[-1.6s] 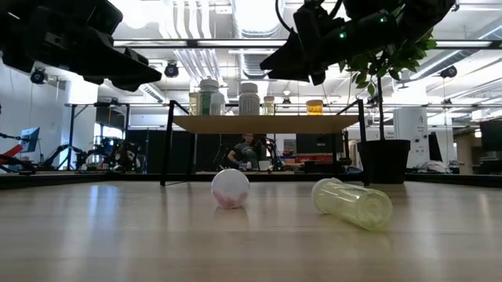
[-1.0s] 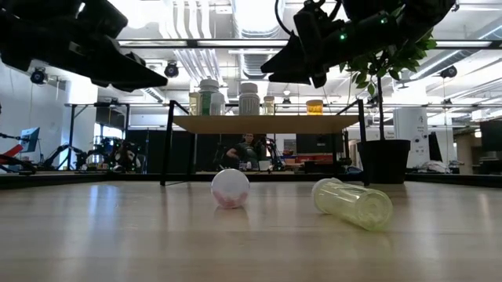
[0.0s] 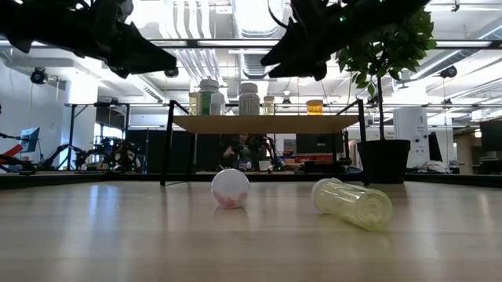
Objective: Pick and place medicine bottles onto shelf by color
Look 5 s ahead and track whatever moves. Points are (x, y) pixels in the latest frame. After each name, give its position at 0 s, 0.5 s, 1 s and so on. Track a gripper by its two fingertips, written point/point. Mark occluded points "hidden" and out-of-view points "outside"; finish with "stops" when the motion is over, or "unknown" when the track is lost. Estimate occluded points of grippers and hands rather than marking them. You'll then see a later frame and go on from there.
clear bottle with pink pills: (231, 189) (231, 189) (231, 189) (231, 189) (233, 189) (244, 183) (240, 152) (237, 122) (246, 100) (263, 85) (273, 73)
robot's left gripper: (174, 65)/(175, 61) (173, 57)/(171, 53) (173, 63)/(170, 58) (164, 60)/(160, 55) (153, 55)/(149, 50) (152, 54)/(149, 49) (153, 55)/(149, 50) stops
robot's right gripper: (263, 62)/(269, 73) (273, 57)/(280, 74) (237, 81)/(248, 106) (238, 118)/(255, 141) (240, 125)/(261, 148) (227, 172)/(251, 194) (235, 173)/(246, 187) (217, 123)/(220, 127) (227, 83)/(231, 87) (251, 59)/(255, 63) (259, 60)/(265, 62)

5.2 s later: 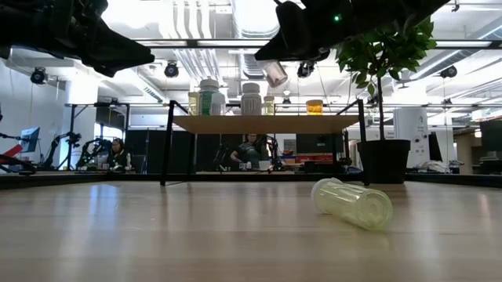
clear bottle with pink pills: (272, 71) (278, 69) (285, 80) (288, 84) (296, 88) (311, 91) (323, 95) (320, 100) (315, 106) (308, 111) (303, 112)
robot's right gripper: (258, 56)/(265, 58) (265, 57)/(273, 57) (276, 67)/(285, 70) (281, 86)/(289, 88) (289, 69)/(298, 70) (309, 75)/(319, 75) (314, 83)/(323, 84) (313, 93)/(322, 96) (309, 92)/(321, 94) (307, 90)/(321, 93) (291, 69)/(305, 71)

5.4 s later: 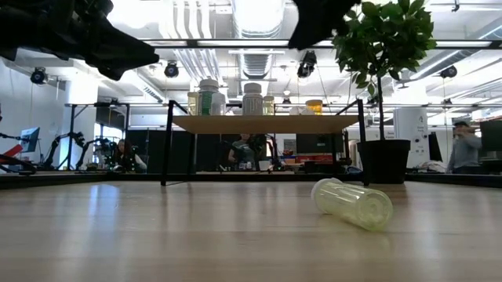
clear bottle with pink pills: (302, 112) (304, 112) (304, 112) (304, 112) (305, 111) (308, 110) (308, 101) (290, 54) (253, 13) (251, 20) (247, 26)
robot's left gripper: (158, 58)/(153, 52) (159, 51)/(155, 44) (159, 50)/(155, 43) (159, 51)/(155, 44) (159, 51)/(155, 44) (159, 51)/(155, 44) (159, 50)/(155, 44) (162, 47)/(158, 41) (182, 37)/(179, 31) (205, 24)/(203, 19) (229, 33)/(233, 29)
robot's right gripper: (290, 49)/(297, 51) (297, 58)/(299, 61) (305, 88)/(302, 91) (311, 95)/(307, 97) (312, 102)/(308, 104) (313, 118)/(308, 118) (311, 110)/(308, 109) (284, 52)/(285, 58) outside/(245, 6) (259, 14)/(258, 29) (244, 19)/(245, 33)

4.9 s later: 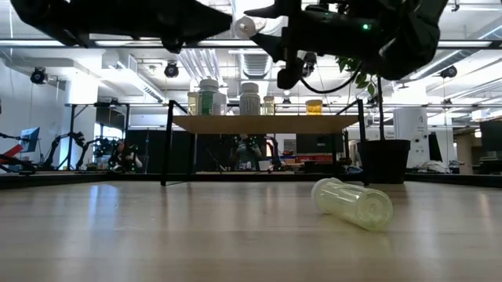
clear bottle with pink pills: (249, 26) (242, 27) (242, 27) (241, 29) (239, 29) (238, 28) (238, 27) (236, 28) (234, 30) (211, 32) (204, 45)
robot's left gripper: (228, 27)/(230, 21) (230, 34)/(234, 30) (230, 31)/(235, 26) (230, 33)/(235, 27) (229, 31)/(237, 20) (228, 38)/(234, 31) (230, 36)/(234, 32) (229, 32)/(237, 23) (228, 35)/(234, 30) (201, 38)/(205, 34) (193, 52)/(196, 47)
robot's right gripper: (247, 18)/(248, 33) (239, 20)/(240, 35) (239, 19)/(241, 33) (239, 22)/(241, 36) (238, 22)/(240, 35) (236, 18)/(239, 32) (236, 15)/(239, 31) (233, 16)/(236, 32) (233, 18)/(236, 34) (227, 27)/(235, 43) (241, 35)/(245, 32)

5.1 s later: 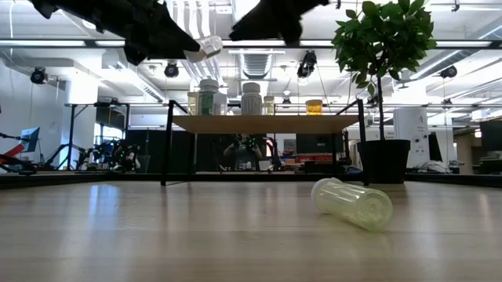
clear bottle with pink pills: (203, 49) (202, 57) (202, 56) (203, 56) (204, 61) (201, 63) (196, 62) (192, 61) (186, 54) stops
robot's left gripper: (194, 55)/(197, 50) (193, 63)/(196, 57) (194, 61)/(196, 54) (194, 60)/(196, 52) (196, 56)/(197, 42) (194, 54)/(196, 41) (193, 53)/(194, 39) (194, 50)/(194, 35) (195, 45)/(195, 29) stops
robot's right gripper: (235, 37)/(237, 32) (204, 63)/(202, 49) (210, 65)/(205, 49) (213, 67)/(209, 55) (218, 69)/(214, 58) (216, 64)/(215, 58) (208, 64)/(207, 61) (205, 63)/(204, 59) (197, 55)/(195, 49) stops

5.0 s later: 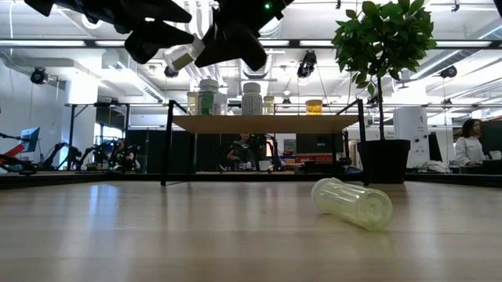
clear bottle with pink pills: (184, 53) (194, 75) (234, 113) (281, 154) (308, 180) (306, 180) (307, 180) (307, 181) (293, 166) (269, 120) (242, 67)
robot's left gripper: (195, 45)/(194, 29) (191, 58)/(188, 41) (209, 104)/(208, 91) (210, 87)/(207, 72) (185, 48)/(180, 32) (181, 47)/(176, 32) (182, 49)/(178, 35) (182, 51)/(177, 37) (182, 51)/(177, 38) (178, 44)/(173, 30) (168, 43)/(162, 29)
robot's right gripper: (195, 54)/(194, 48) (201, 62)/(199, 58) (210, 71)/(206, 72) (241, 105)/(240, 105) (287, 107)/(287, 108) (302, 126)/(295, 126) (302, 166)/(292, 165) (306, 184)/(295, 182) (292, 175)/(288, 174) (224, 79)/(226, 83) (234, 55)/(240, 59)

